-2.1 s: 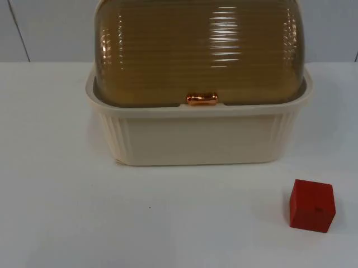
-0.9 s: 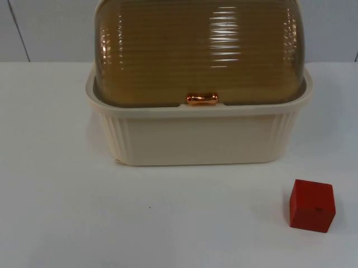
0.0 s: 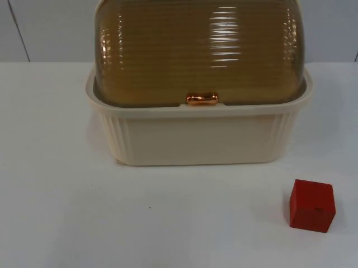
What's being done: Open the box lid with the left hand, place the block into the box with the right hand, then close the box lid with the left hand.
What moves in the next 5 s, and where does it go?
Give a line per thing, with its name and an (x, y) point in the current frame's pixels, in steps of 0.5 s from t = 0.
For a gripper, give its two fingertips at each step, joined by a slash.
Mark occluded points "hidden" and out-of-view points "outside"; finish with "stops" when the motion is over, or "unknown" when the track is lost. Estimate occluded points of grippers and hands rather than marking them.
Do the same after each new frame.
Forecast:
left gripper: outside outside outside outside outside (187, 0)/(204, 92) (201, 25)/(220, 137) (209, 83)/(214, 109) (194, 103)/(196, 117) (216, 88)/(218, 101) (213, 95)/(215, 107)

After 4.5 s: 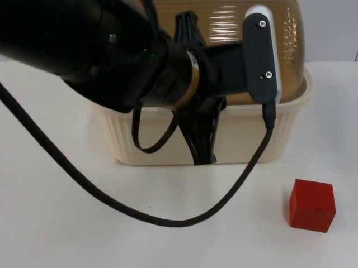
left gripper: (216, 88)/(218, 101) (213, 95)/(215, 107) (210, 99)/(211, 111) (203, 95)/(205, 108) (196, 90)/(198, 102) (189, 84)/(190, 96) (204, 100)/(205, 112) (217, 88)/(218, 100) (213, 91)/(214, 103) stops

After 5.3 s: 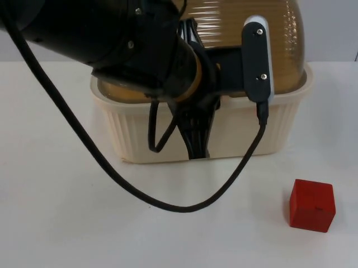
translucent brown box lid: (200, 45) (200, 39) (200, 34) (200, 21) (199, 7) stops
left gripper: (211, 89)/(213, 101) (206, 81)/(208, 93) (202, 73)/(204, 85) (194, 44)/(196, 55) (182, 8)/(185, 20) outside outside outside outside outside outside

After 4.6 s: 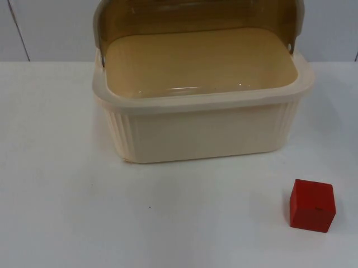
red cube block: (312, 205) (312, 205) (312, 205) (312, 205) (312, 205) (312, 205) (312, 205) (312, 205) (314, 201) (323, 144) (337, 50)
right gripper: outside outside outside outside (340, 184)/(355, 124) (335, 196)/(343, 135) (322, 228)/(321, 166) (321, 234)/(319, 173) (317, 224)/(320, 182) (324, 161)/(328, 131) (336, 63)/(342, 39)

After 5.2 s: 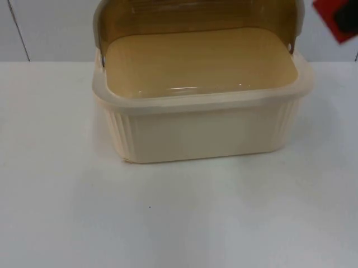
red cube block: (342, 12) hidden hidden hidden hidden hidden (221, 67) (220, 82) (219, 98) stops
right gripper: (341, 23)/(348, 3) outside outside outside outside outside (207, 70)/(220, 49) (202, 76)/(212, 55) (196, 82)/(205, 61) (210, 41)/(219, 24) (218, 16)/(228, 1)

